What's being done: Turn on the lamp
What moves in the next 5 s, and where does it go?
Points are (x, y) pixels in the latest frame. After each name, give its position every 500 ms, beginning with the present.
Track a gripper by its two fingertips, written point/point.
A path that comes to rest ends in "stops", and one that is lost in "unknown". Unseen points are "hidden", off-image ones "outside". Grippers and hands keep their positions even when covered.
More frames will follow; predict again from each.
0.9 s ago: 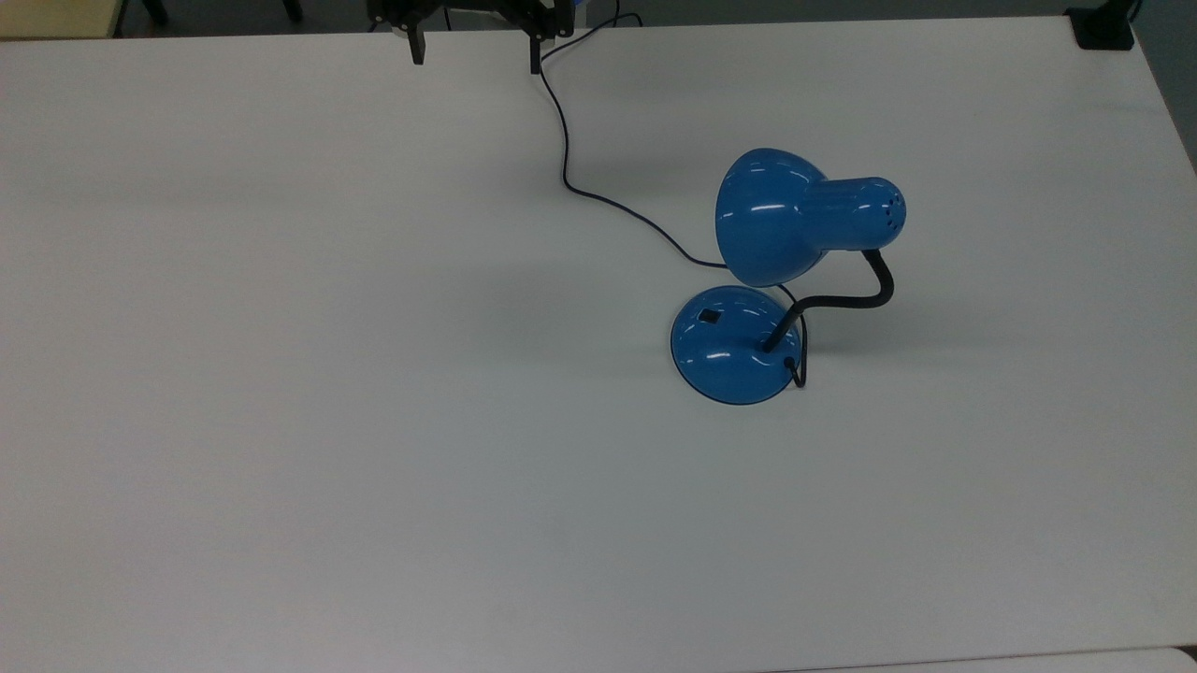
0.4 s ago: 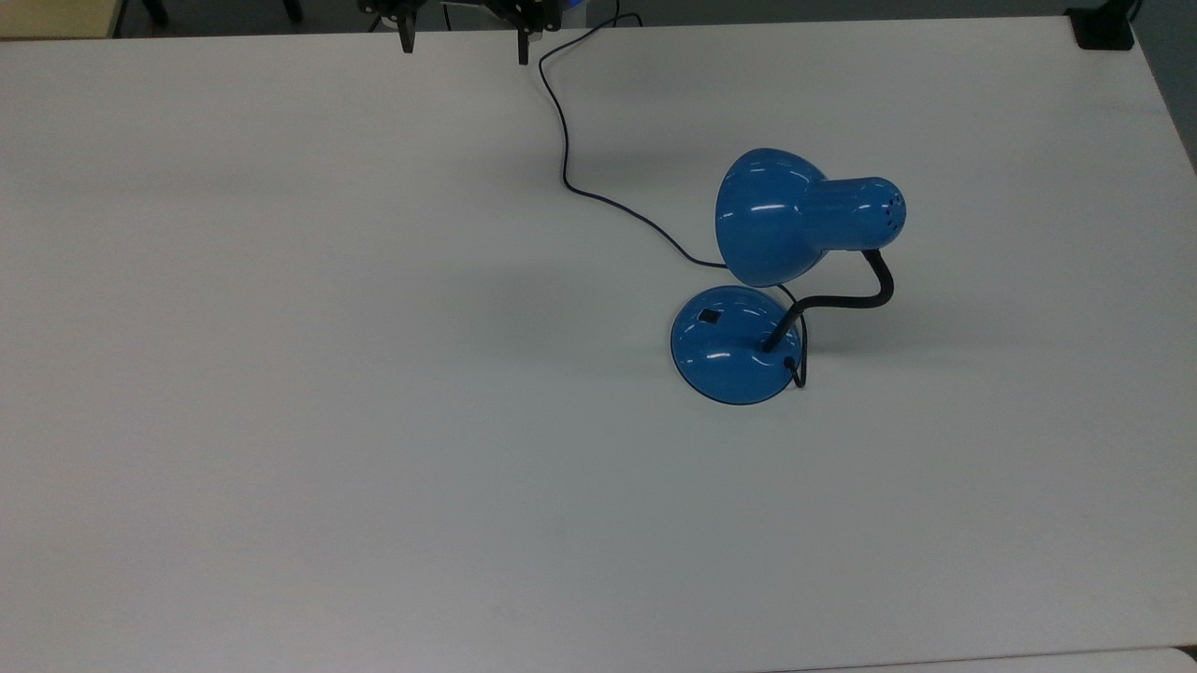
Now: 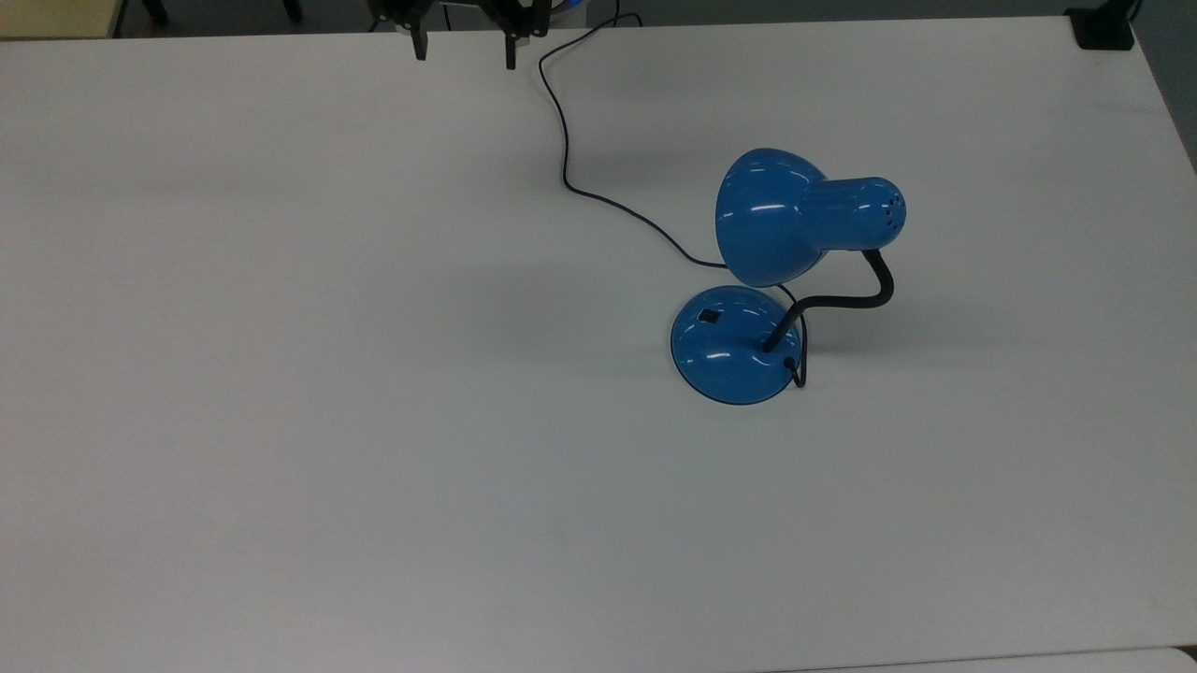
gripper: (426, 51)/(506, 60) (465, 62)/(466, 62) (501, 110)/(502, 110) (629, 226)/(630, 226) (680, 287)/(681, 286) (707, 312)/(708, 311) (717, 323)/(718, 322) (718, 324)/(719, 323) (726, 331)/(727, 331) (652, 289)/(653, 289) (495, 191)/(496, 191)

